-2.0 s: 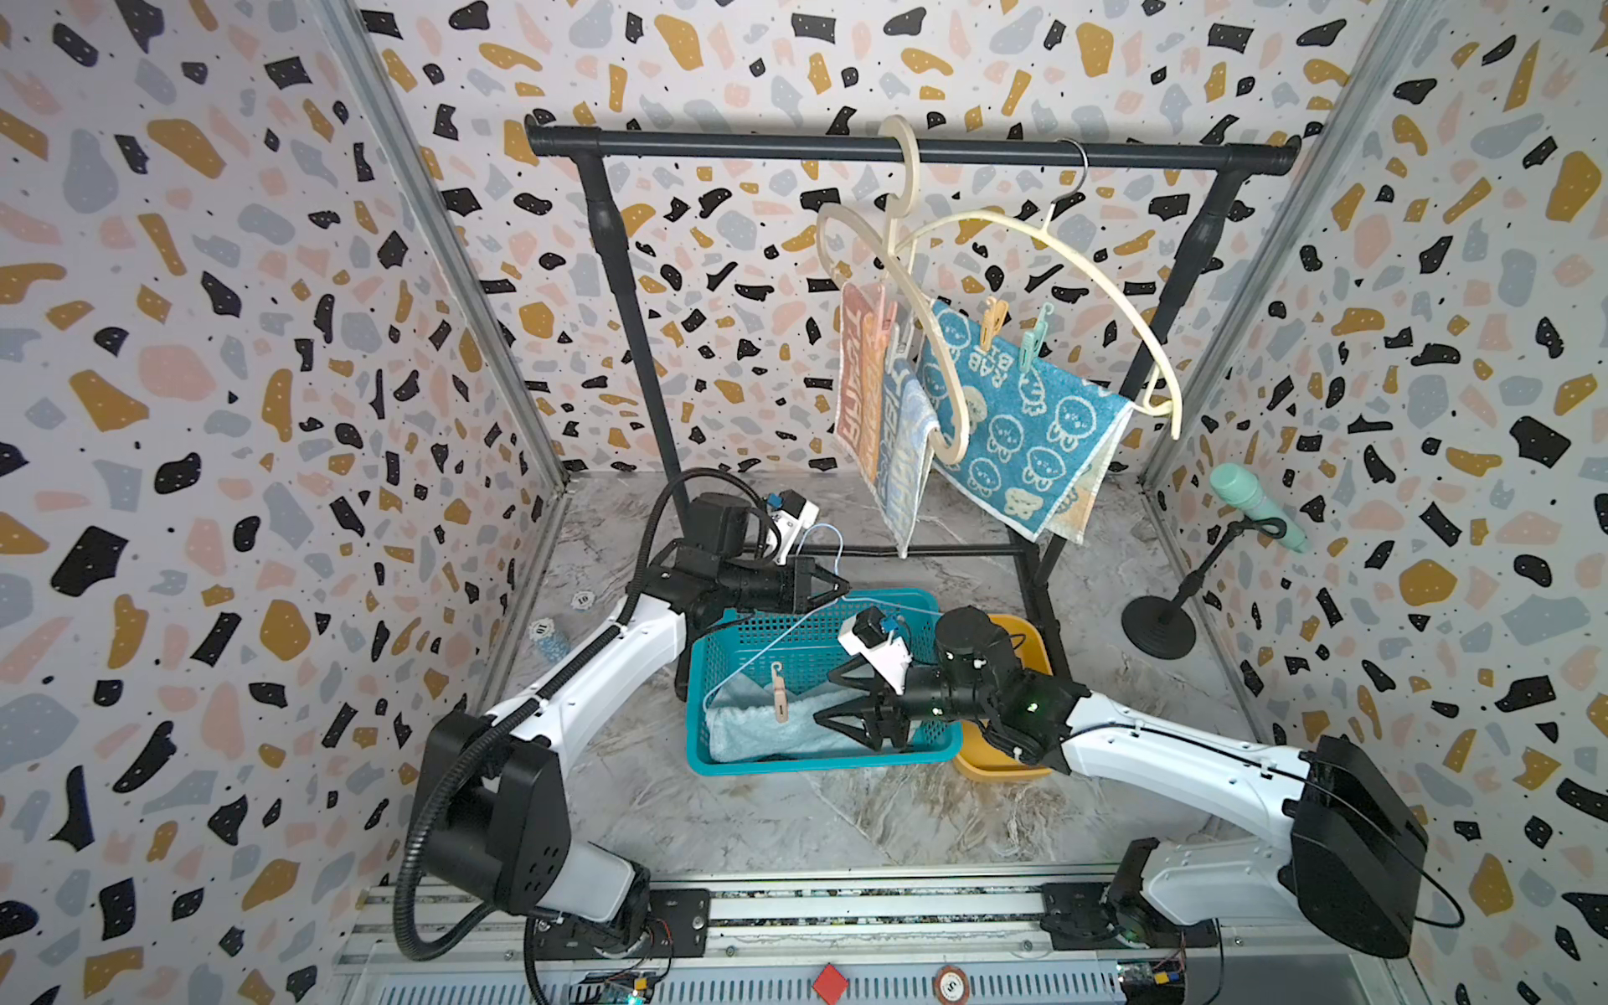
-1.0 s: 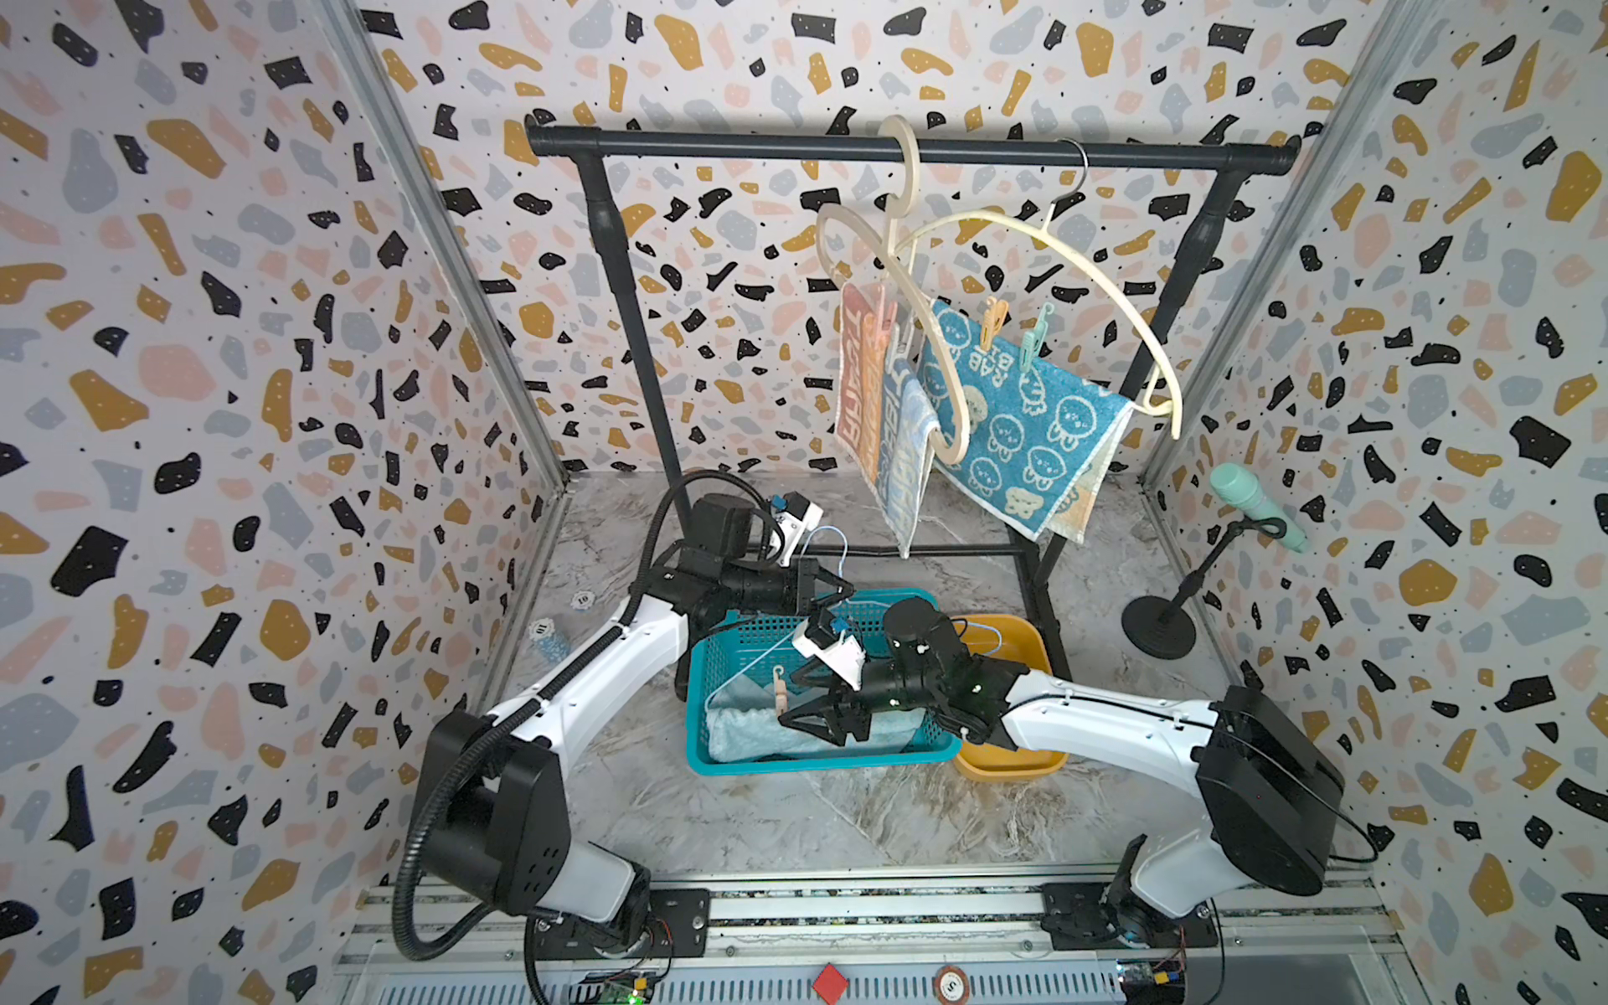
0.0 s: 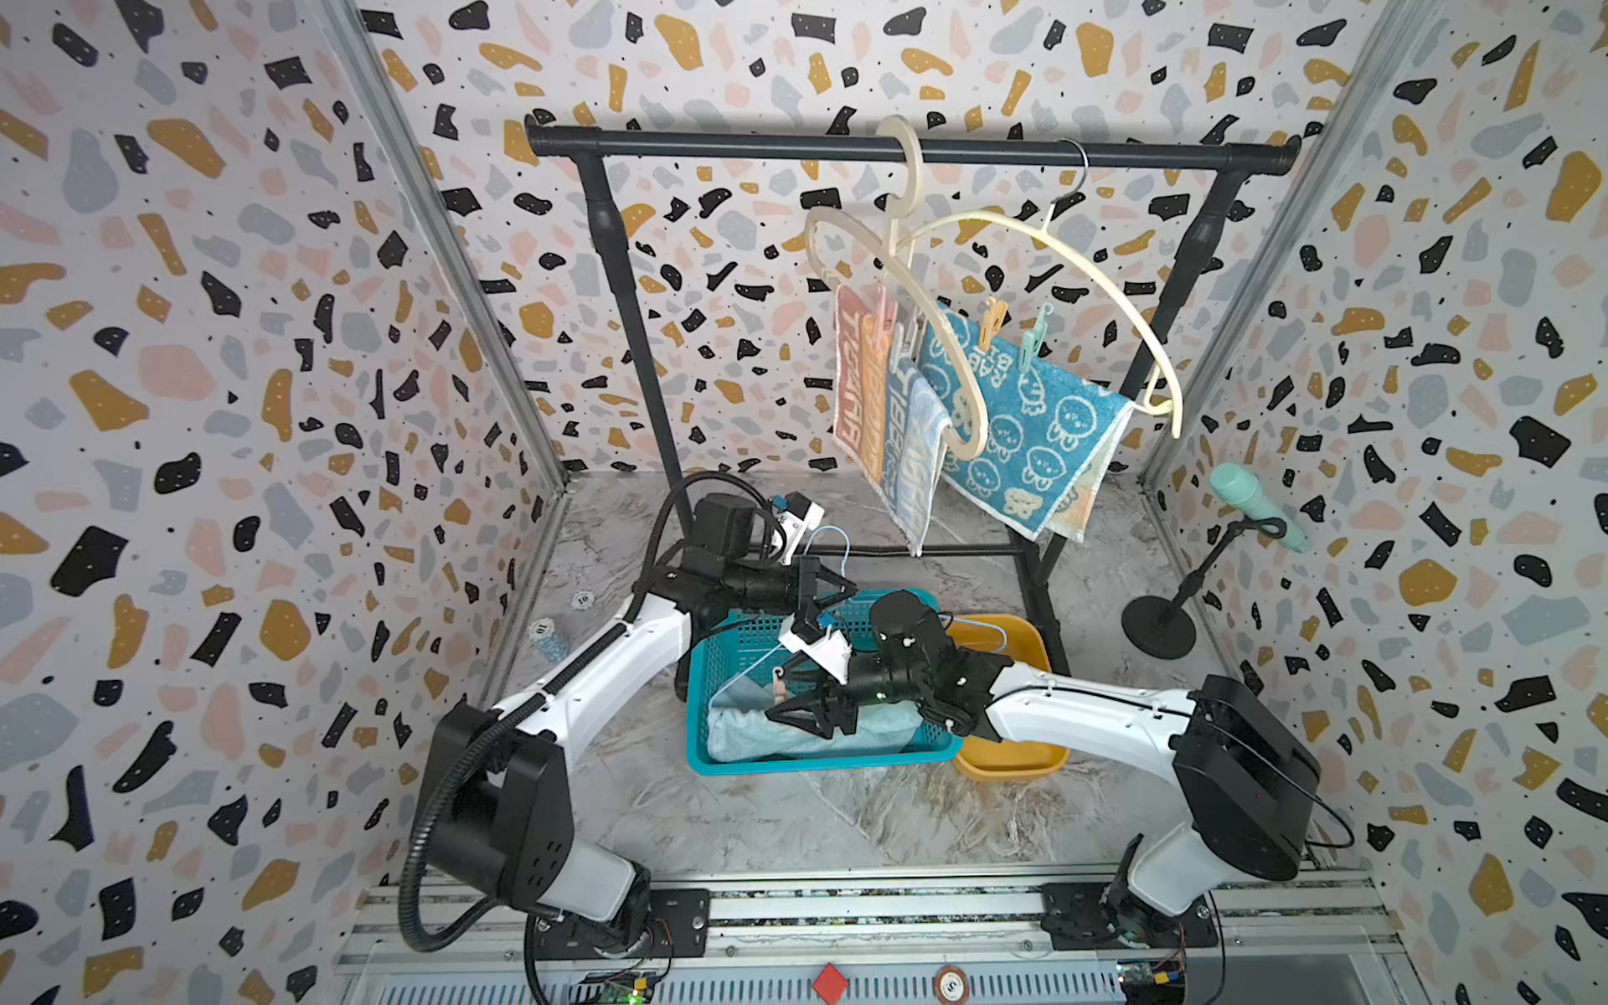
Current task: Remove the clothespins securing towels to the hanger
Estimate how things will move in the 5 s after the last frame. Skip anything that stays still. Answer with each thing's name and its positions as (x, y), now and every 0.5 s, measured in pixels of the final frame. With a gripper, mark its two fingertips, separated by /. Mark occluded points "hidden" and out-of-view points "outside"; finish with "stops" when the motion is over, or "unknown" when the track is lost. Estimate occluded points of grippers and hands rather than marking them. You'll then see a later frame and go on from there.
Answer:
robot's right gripper: (766, 716)/(776, 678) (764, 719)/(772, 684) (764, 719)/(770, 689) (763, 720)/(769, 694) (761, 713)/(766, 693) (762, 709)/(765, 696) (762, 703)/(765, 692) (759, 693)/(762, 683) (759, 684)/(762, 673) (759, 676)/(763, 666) (779, 657)/(783, 646)

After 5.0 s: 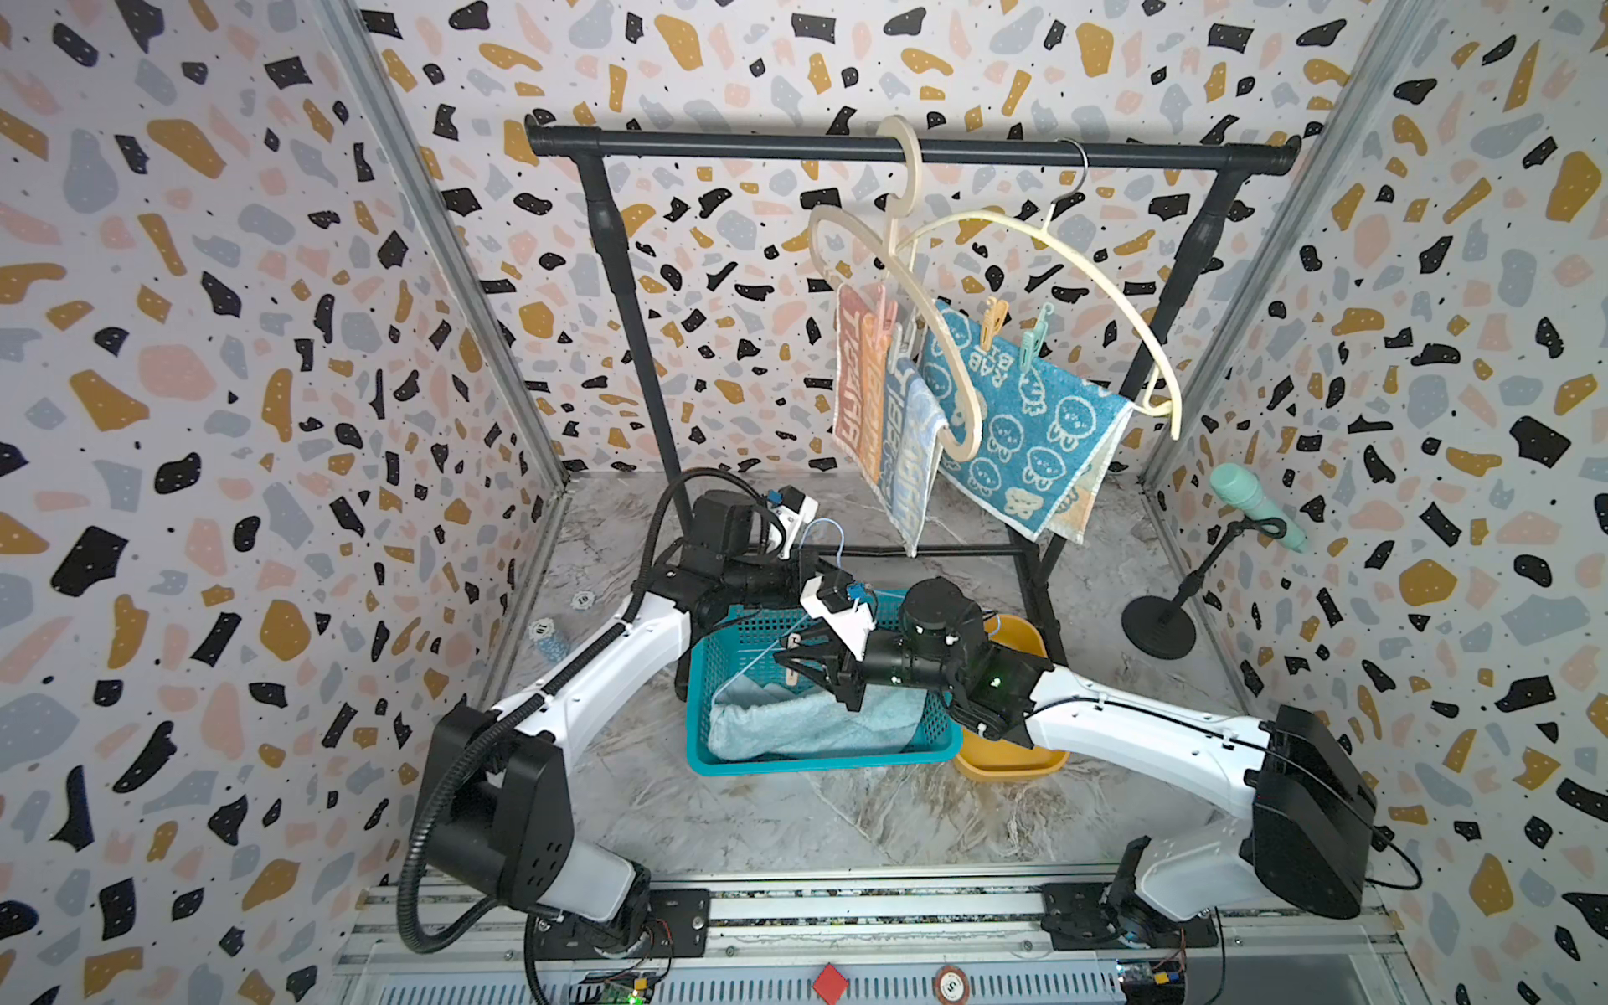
pink clothespin: (789, 666) (864, 660) (937, 658) (1005, 663) (995, 692) (989, 714) (987, 734) stops
blue wire hanger: (844, 633) (840, 624) (834, 615) (827, 606) (823, 602) (821, 600) (818, 597) (814, 593) (811, 588) stops
robot's left gripper: (851, 583)/(852, 583) (846, 571)/(848, 571) (840, 559)/(841, 559) (826, 554)/(827, 554) (821, 553)/(822, 553) (819, 551)/(820, 551) (816, 550)/(818, 550) (813, 547)/(815, 547) (810, 539)/(811, 538) stops
robot's right gripper: (776, 656)/(780, 645) (836, 651)/(842, 642) (941, 636)/(950, 630) (997, 644)/(1007, 643) (991, 678)/(1001, 678) (976, 681)/(1010, 680) (956, 669)/(987, 660) (912, 660)/(935, 645) (899, 634)/(918, 621) (890, 624)/(902, 616) (890, 622)/(891, 621)

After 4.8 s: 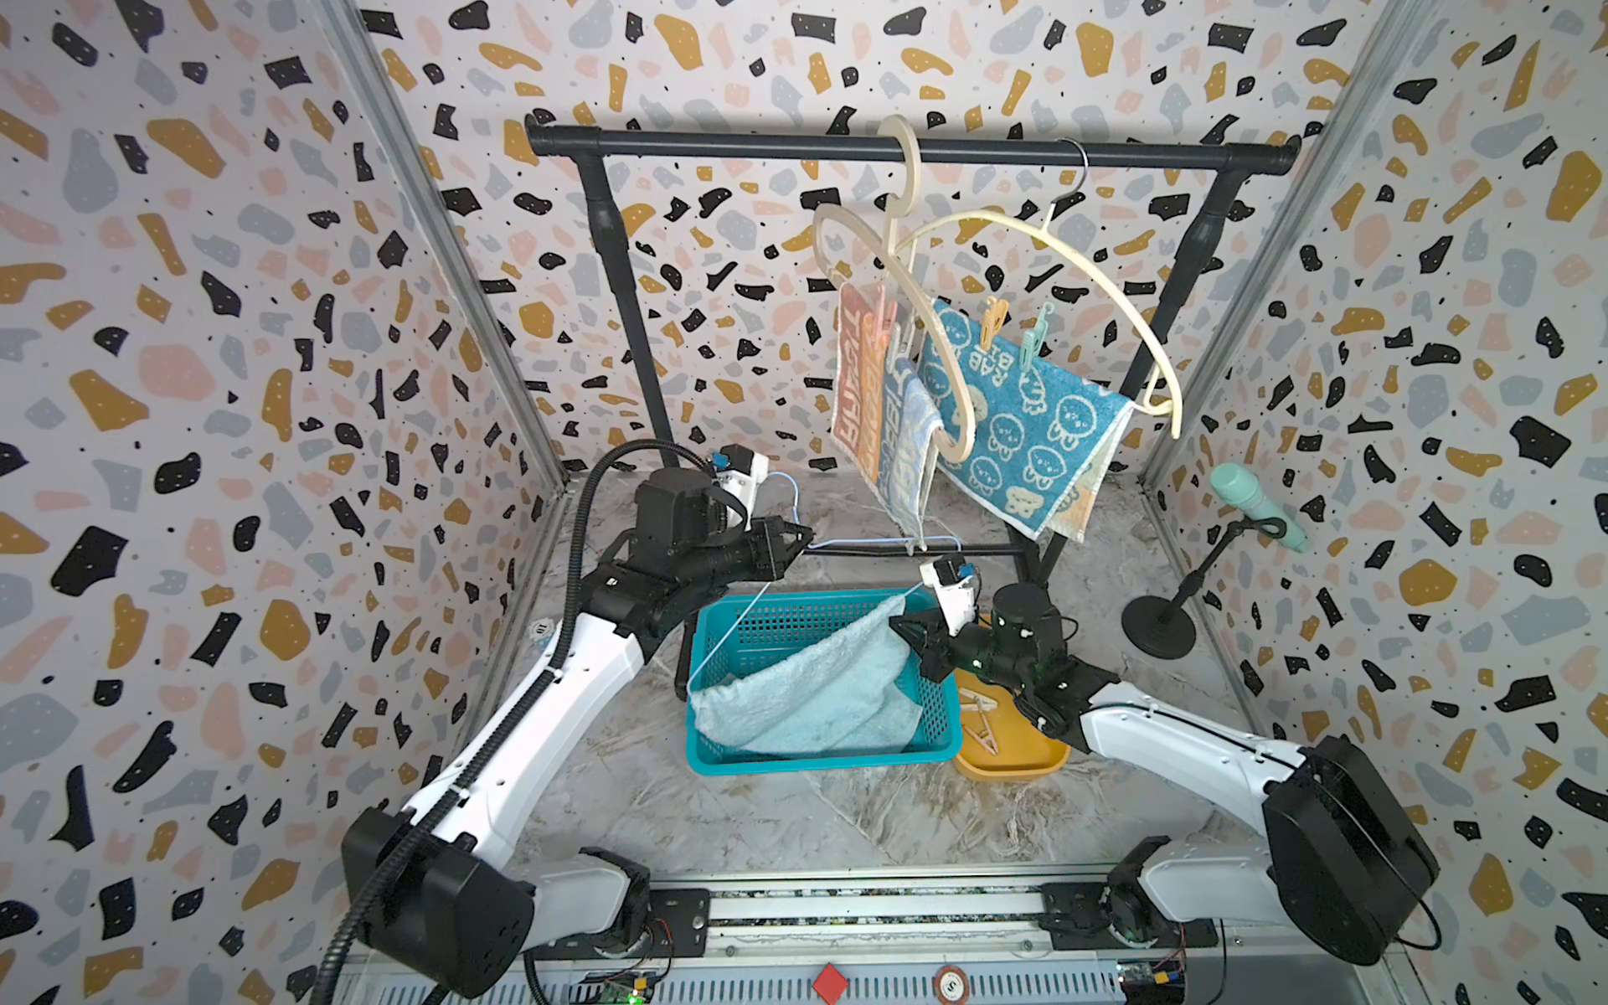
light blue towel: (822, 688) (822, 686) (832, 653) (857, 626) (875, 612) (890, 607) (904, 602) (941, 609) (962, 625) (925, 633) (884, 648)
blue wire hanger: (807, 583) (799, 580) (776, 573) (758, 569) (747, 568) (741, 568) (735, 568) (730, 570) (723, 572) (713, 576) (707, 579)
robot's left gripper: (808, 535)/(810, 535) (797, 529)/(799, 529) (769, 515)/(771, 515) (752, 512)/(754, 512) (742, 512)/(744, 512) (735, 515)/(737, 514) (726, 512)/(729, 512) (721, 514)/(724, 514) (711, 515)/(713, 515) (704, 511)/(706, 511) (697, 509)/(700, 509)
robot's right gripper: (890, 621)/(891, 621) (896, 613)/(896, 612) (923, 596)/(924, 596) (944, 577)/(945, 577) (970, 553)/(971, 552) (989, 523)/(990, 522) (992, 509)/(993, 508) (1002, 491)/(1003, 490) (998, 490)/(999, 489) (963, 505)/(964, 504) (923, 518)/(923, 517)

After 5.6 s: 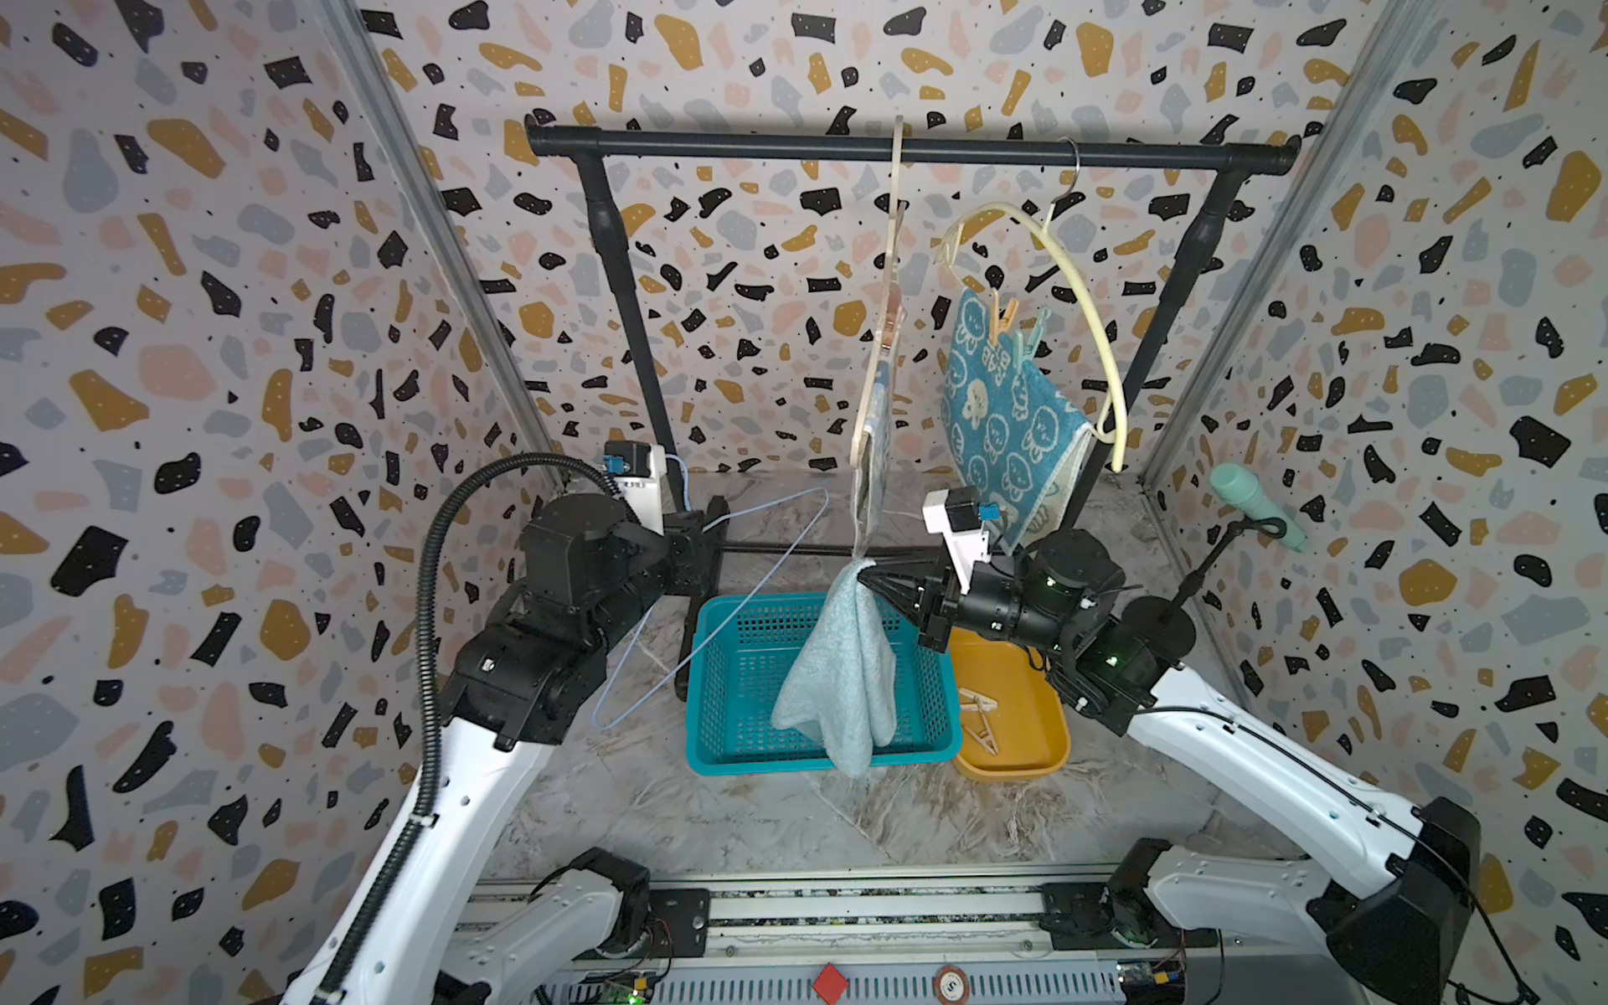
blue wire hanger: (703, 580) (704, 580) (706, 578) (710, 581) (715, 592) (721, 606) (730, 631) (751, 681) (783, 680) (792, 662) (795, 632)
robot's left gripper: (697, 516)/(699, 516) (695, 511)/(697, 512) (701, 512)/(704, 512) (706, 511)/(709, 511) (715, 519)/(717, 520) (724, 522)/(726, 523) (735, 575)/(737, 576) (766, 618)/(767, 619) (791, 617)/(793, 618) (796, 609)/(797, 610) (767, 551)/(804, 568)
robot's right gripper: (858, 572)/(858, 571) (845, 618)/(846, 618) (863, 661)/(864, 660) (888, 673)/(890, 672) (892, 675)/(922, 660) (916, 660)/(948, 640) (942, 663)/(960, 622) (917, 679)/(928, 635) (911, 686)/(916, 648) (919, 667)/(919, 665) (917, 647)/(917, 646)

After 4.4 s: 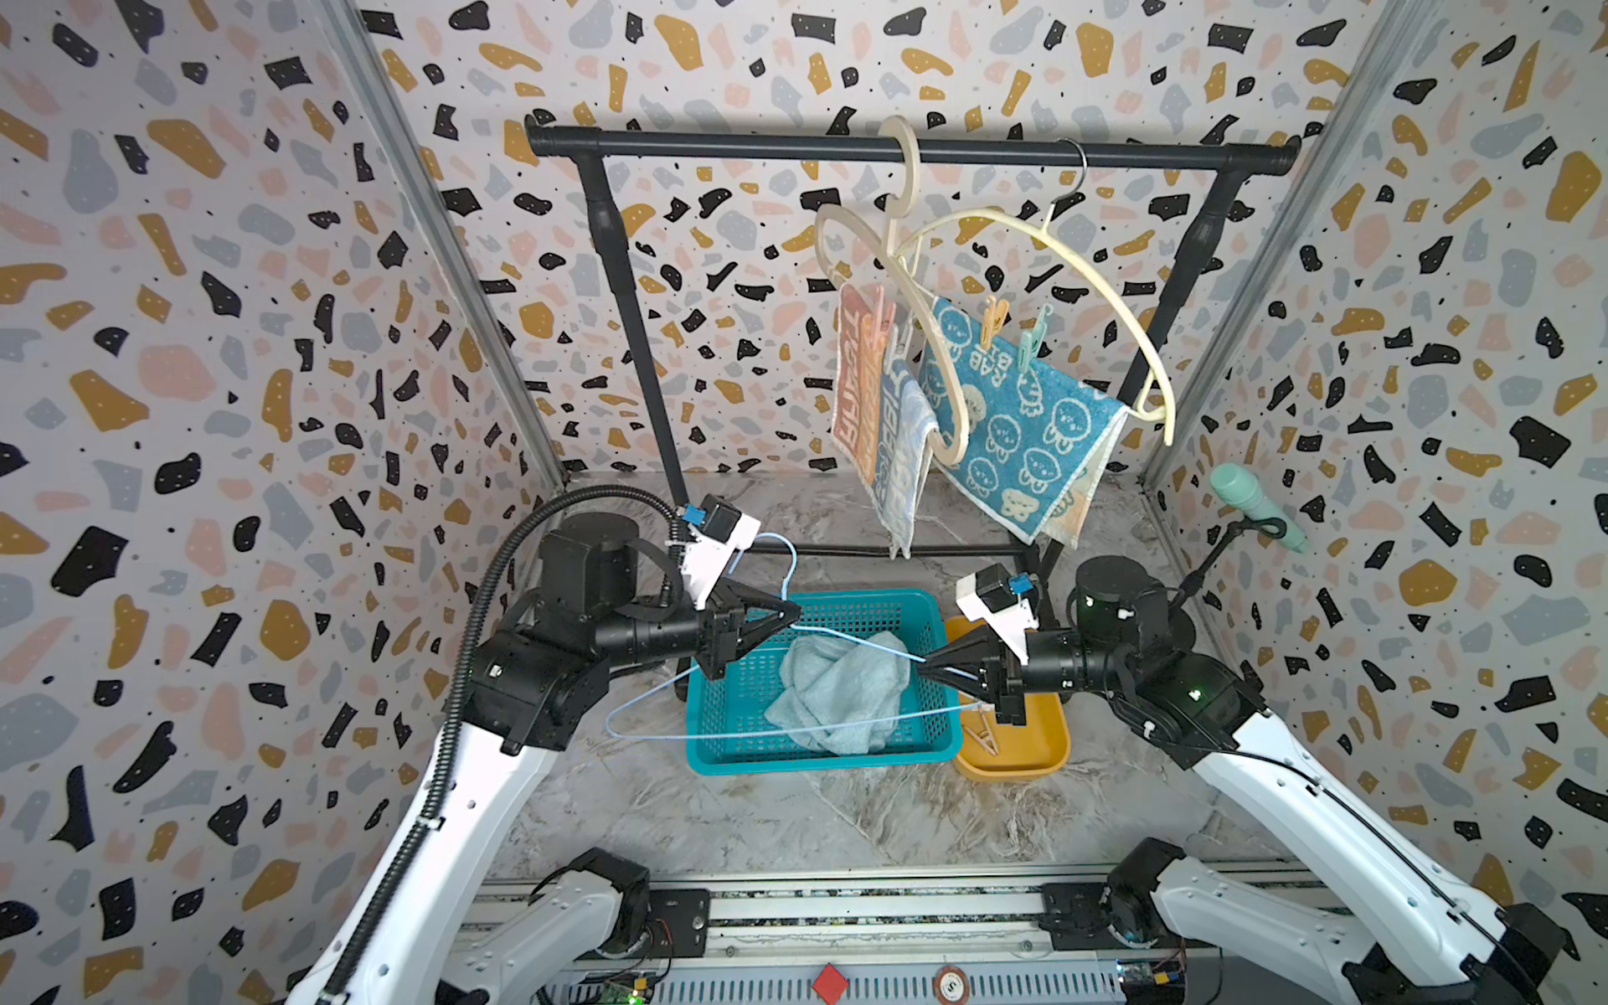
blue wire hanger: (791, 666) (794, 648) (800, 568) (806, 487) (793, 413) (766, 344) (749, 309) (736, 289) (734, 254) (741, 261) (751, 276)
robot's left gripper: (796, 611)/(797, 612) (774, 563)/(807, 582) (729, 524)/(776, 534) (686, 507)/(739, 516) (687, 510)/(739, 519) stops
robot's right gripper: (918, 667)/(919, 666) (918, 657)/(918, 656) (913, 611)/(914, 610) (909, 552)/(911, 551) (897, 479)/(898, 478) (857, 436)/(859, 435) (841, 415)/(843, 414) (817, 392)/(819, 391) (809, 360)/(812, 359) (802, 358)/(804, 357) (791, 387)/(816, 377)

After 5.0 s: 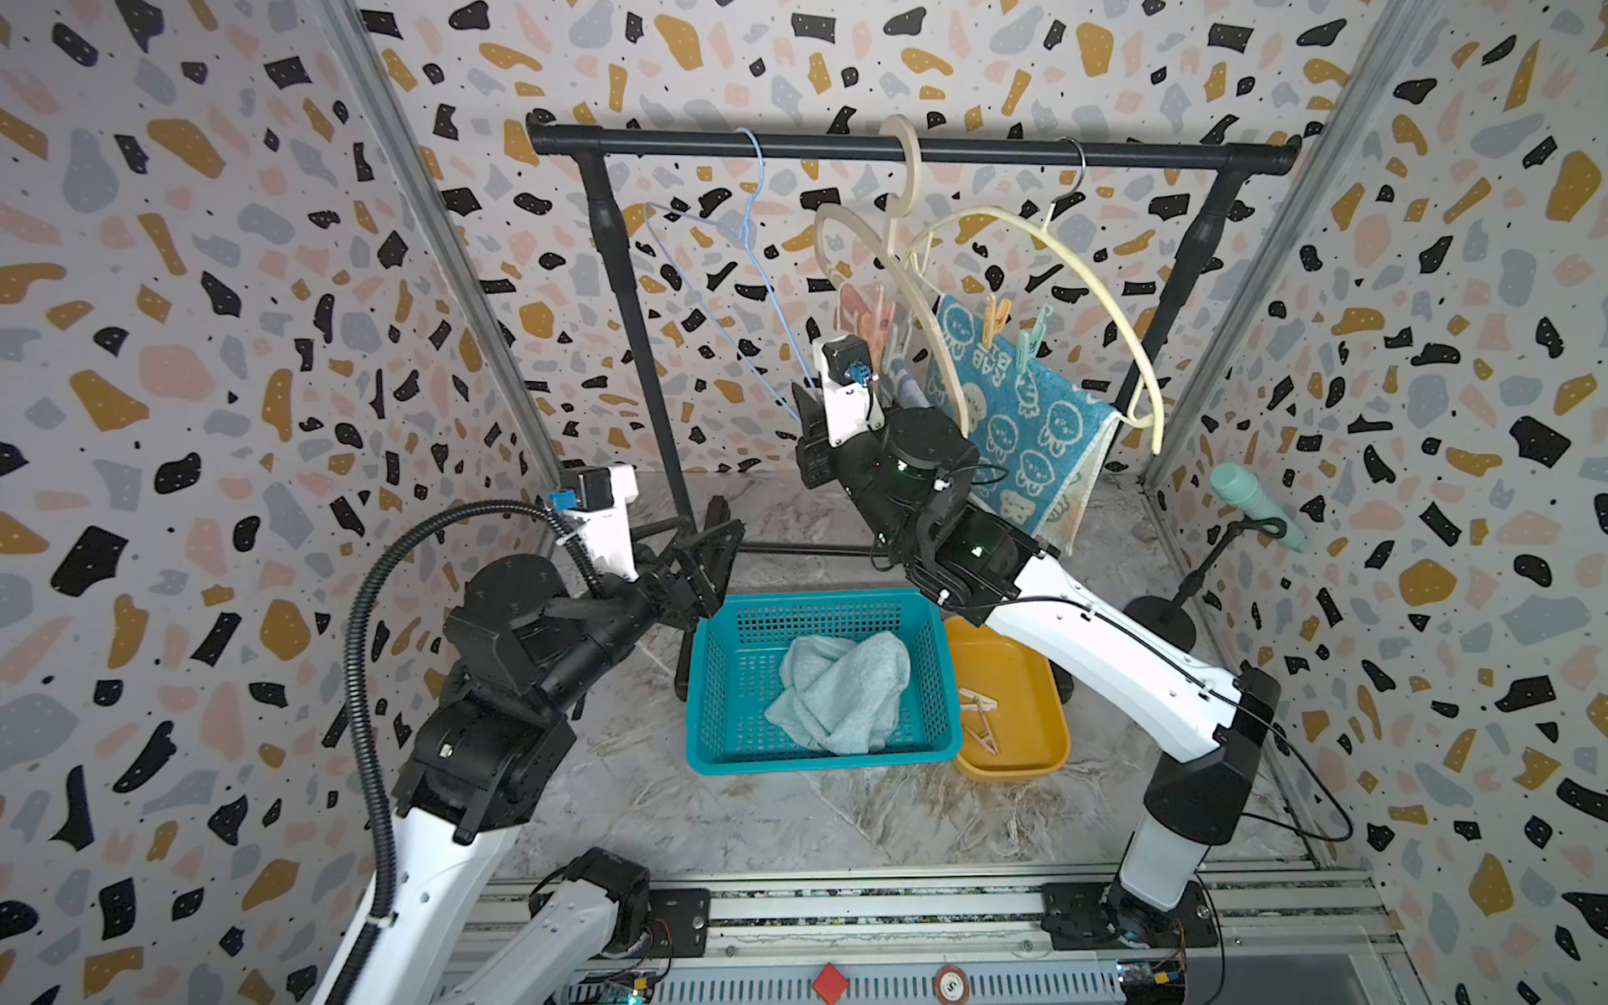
robot's right gripper: (791, 387)/(816, 377) (800, 415)/(854, 389) (861, 428)/(918, 397) (926, 394)/(984, 369) (957, 376)/(1001, 362) (925, 398)/(970, 380) (870, 404)/(929, 370) (811, 402)/(883, 376) (768, 371)/(853, 351) (820, 400)/(873, 387) (837, 402)/(908, 388)

